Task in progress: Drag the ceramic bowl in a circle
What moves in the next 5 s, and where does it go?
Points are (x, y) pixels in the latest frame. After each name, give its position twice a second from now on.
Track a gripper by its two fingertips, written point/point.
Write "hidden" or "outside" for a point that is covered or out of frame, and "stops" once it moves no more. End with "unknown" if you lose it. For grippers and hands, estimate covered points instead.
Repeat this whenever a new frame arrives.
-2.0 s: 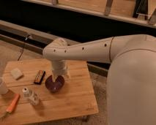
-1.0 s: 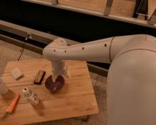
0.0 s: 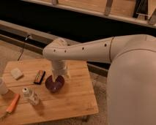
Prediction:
robot's right gripper: (55, 81)/(70, 80) (54, 78)/(69, 76) (52, 77)/(66, 72) (53, 77)/(66, 73) (54, 76)/(67, 72) (54, 76)/(67, 72) (54, 76)/(67, 72) (55, 82)/(68, 78) (57, 87)/(70, 82) (59, 88)/(69, 85) (64, 86)/(65, 86)

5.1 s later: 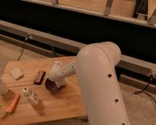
dark purple ceramic bowl: (55, 84) (55, 85) (55, 86) (60, 90) (67, 93) (75, 94) (77, 86) (74, 76) (67, 74) (58, 73) (50, 78)
robot's right gripper: (64, 86)/(65, 86) (65, 88)/(66, 88) (65, 88)/(66, 88) (68, 90)/(68, 90) (78, 93)/(79, 93) (85, 96)/(86, 96) (87, 83)/(88, 83) (79, 73)/(80, 73) (72, 76)/(73, 76) (62, 74)/(63, 73) (57, 76)/(58, 76)

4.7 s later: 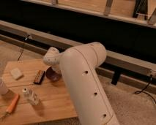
dark purple ceramic bowl: (54, 74) (47, 81) (46, 90) (50, 105) (61, 112) (71, 110) (76, 99) (76, 85) hidden hidden (40, 79)
robot's right gripper: (61, 73)/(62, 73) (54, 80)/(55, 79) (53, 88)/(54, 87) (57, 98)/(58, 97) (66, 110)/(67, 109) (82, 104)/(83, 103) (87, 94)/(88, 93) (82, 80)/(83, 80) (77, 74)/(77, 73) (64, 71)/(64, 71) (51, 73)/(51, 73)

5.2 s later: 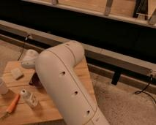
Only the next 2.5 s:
dark purple ceramic bowl: (40, 79) (43, 91) (50, 103) (62, 110) (75, 106) (83, 91)
small clear plastic bottle: (29, 98) (28, 99) (29, 102) stops
robot's right gripper: (48, 76)/(49, 76) (51, 87)/(51, 86) (56, 99)/(57, 98) (70, 104)/(70, 103) (84, 102)/(85, 101) (90, 84)/(91, 84)

